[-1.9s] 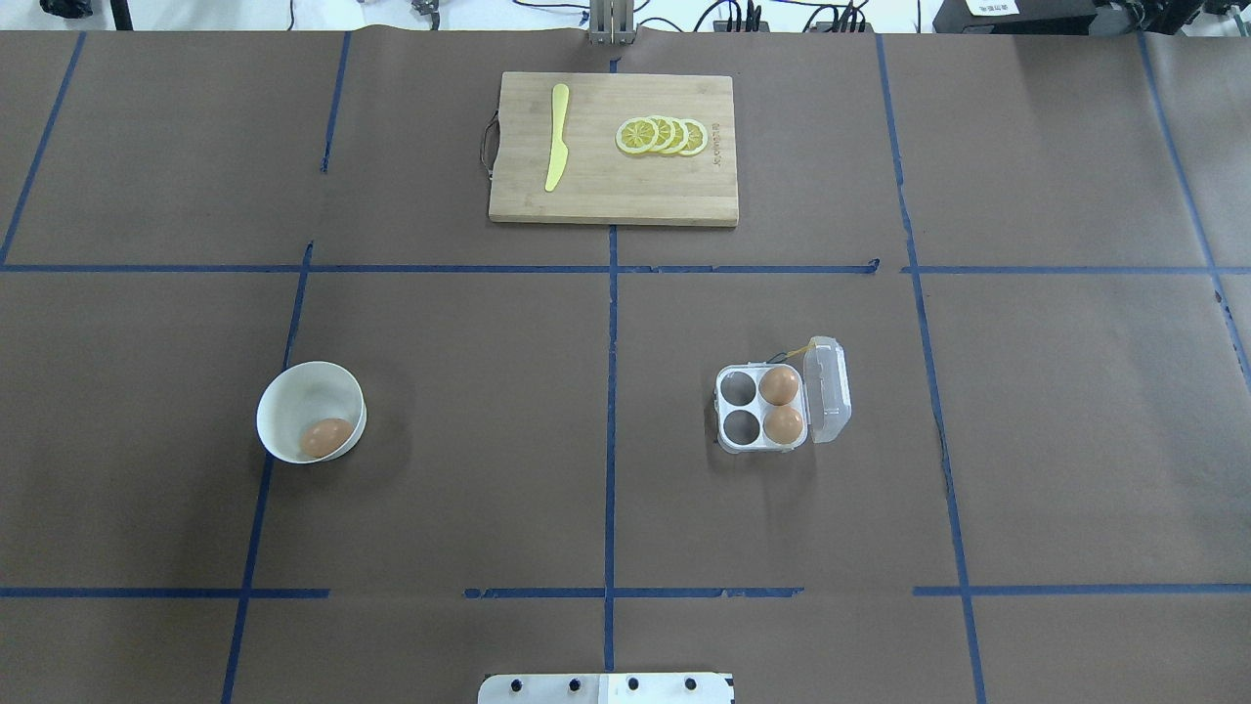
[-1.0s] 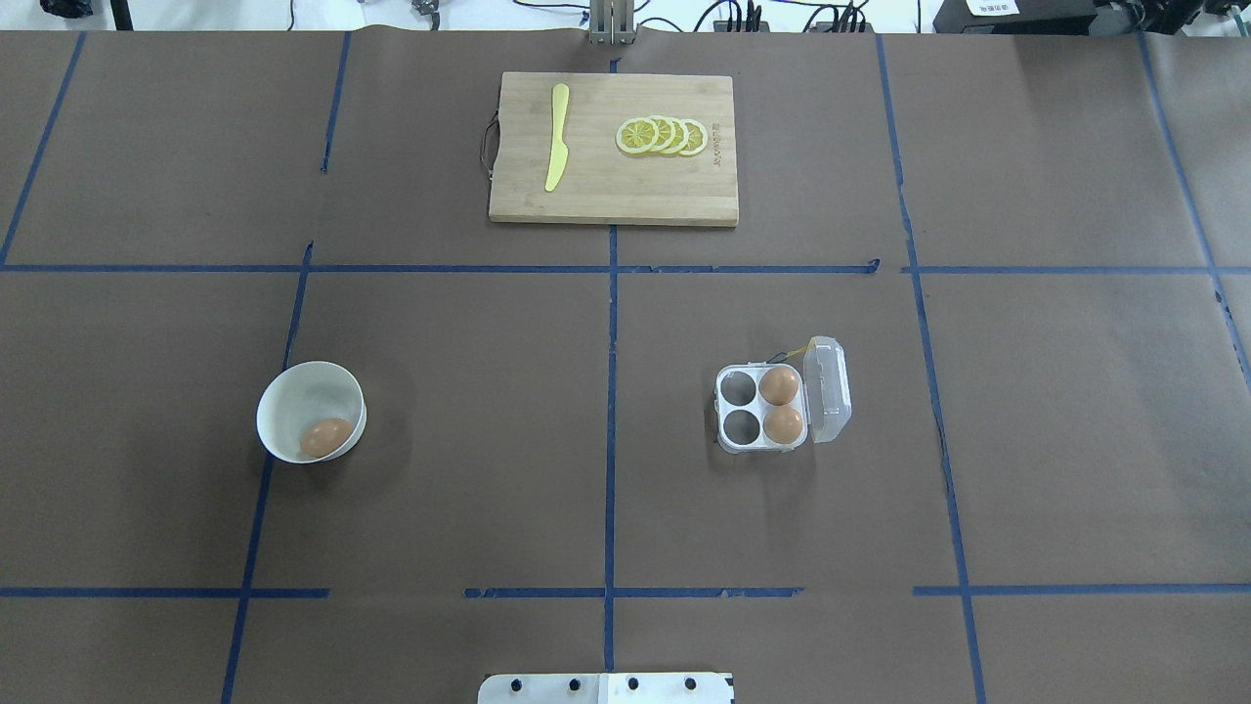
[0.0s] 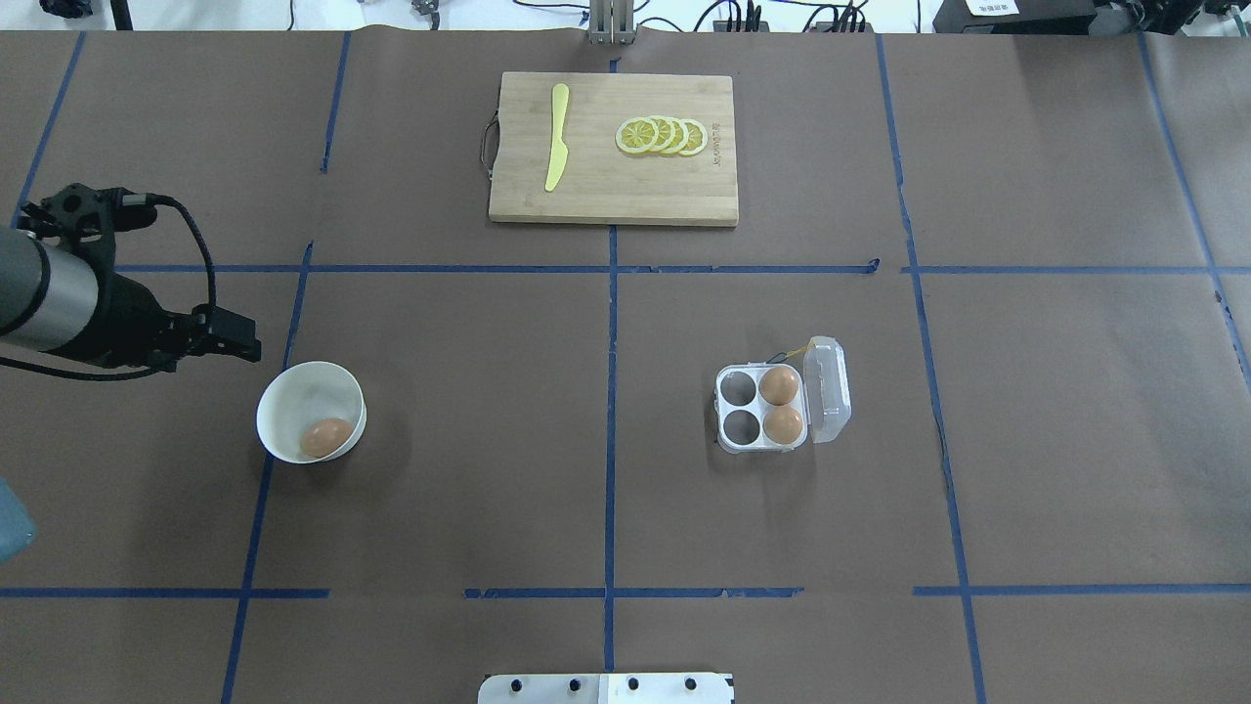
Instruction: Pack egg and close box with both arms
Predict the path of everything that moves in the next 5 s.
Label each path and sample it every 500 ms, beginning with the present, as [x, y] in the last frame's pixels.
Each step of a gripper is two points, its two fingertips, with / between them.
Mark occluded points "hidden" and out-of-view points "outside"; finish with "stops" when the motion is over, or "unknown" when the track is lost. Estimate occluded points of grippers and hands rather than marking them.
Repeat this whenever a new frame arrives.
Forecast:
robot's left gripper: [175, 361]/[253, 352] [249, 378]/[323, 369] [266, 401]/[338, 394] [268, 413]/[338, 407] [273, 423]/[343, 418] [285, 437]/[354, 433] [294, 444]/[358, 440] [301, 445]/[357, 442] [303, 447]/[356, 444] [307, 451]/[357, 446] [303, 437]/[354, 431]

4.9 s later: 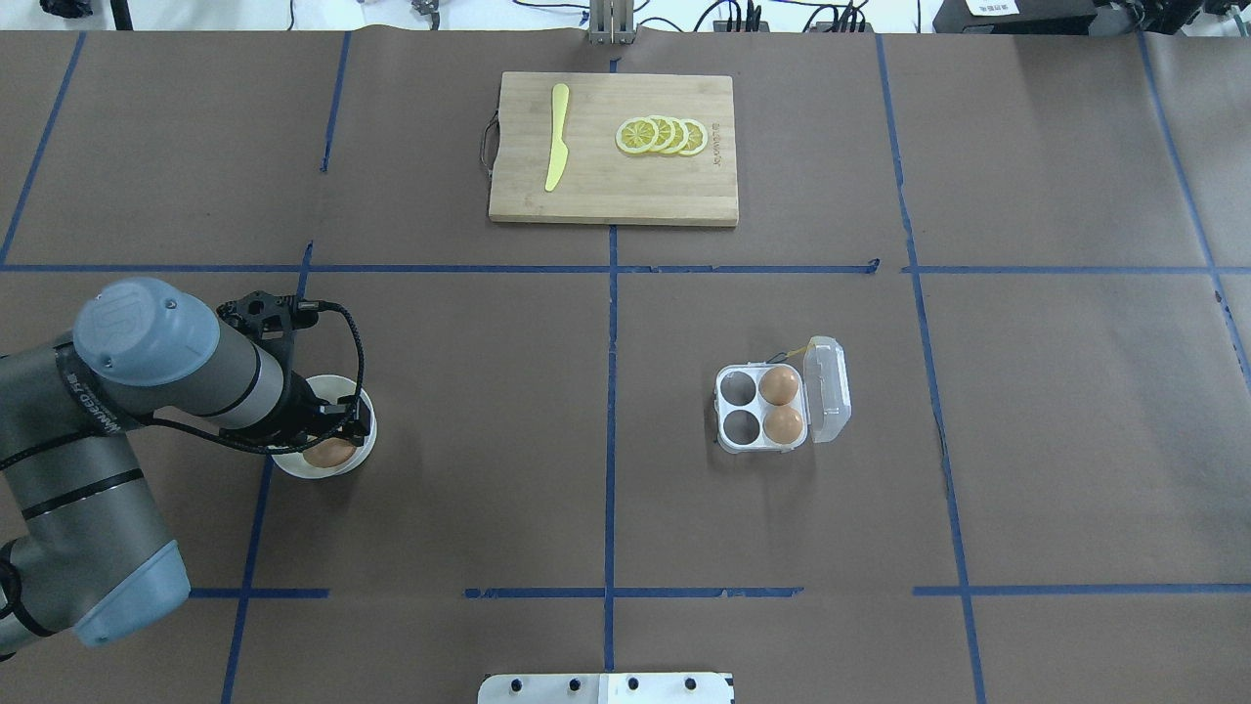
brown egg: [328, 450] [395, 399] [462, 348] [558, 325] [709, 369] [740, 394] [737, 417] stops
robot's left gripper: [306, 442]/[356, 437] [280, 370]/[333, 361] [410, 292]/[460, 275] [605, 350]/[649, 325] [703, 381]/[745, 358] [725, 392]/[767, 370] [712, 388]/[773, 357] [681, 340]/[749, 305] [557, 276]/[631, 247] [377, 152]/[462, 132] [198, 58]/[288, 55]
robot's right gripper: outside outside outside outside outside outside outside [1229, 207]/outside [1058, 225]/[1129, 237] [939, 307]/[978, 318] [884, 377]/[884, 377]

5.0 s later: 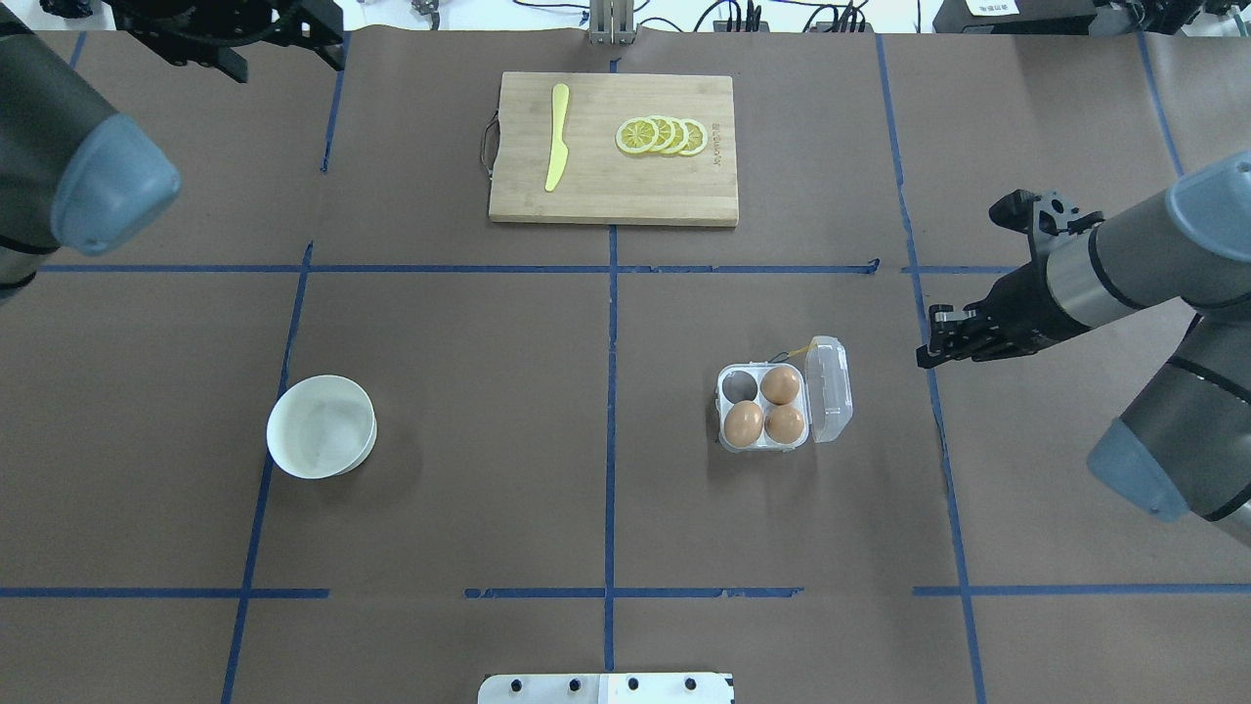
robot's left gripper: [193, 57]/[283, 55] [146, 57]/[237, 59] [103, 76]/[194, 86] outside/[29, 95] outside outside outside outside stops
robot's right gripper: [878, 380]/[878, 380] [767, 388]/[767, 388] [672, 352]/[673, 352] [742, 250]/[799, 264] [961, 205]/[1044, 204] [1230, 209]/outside outside outside outside stops

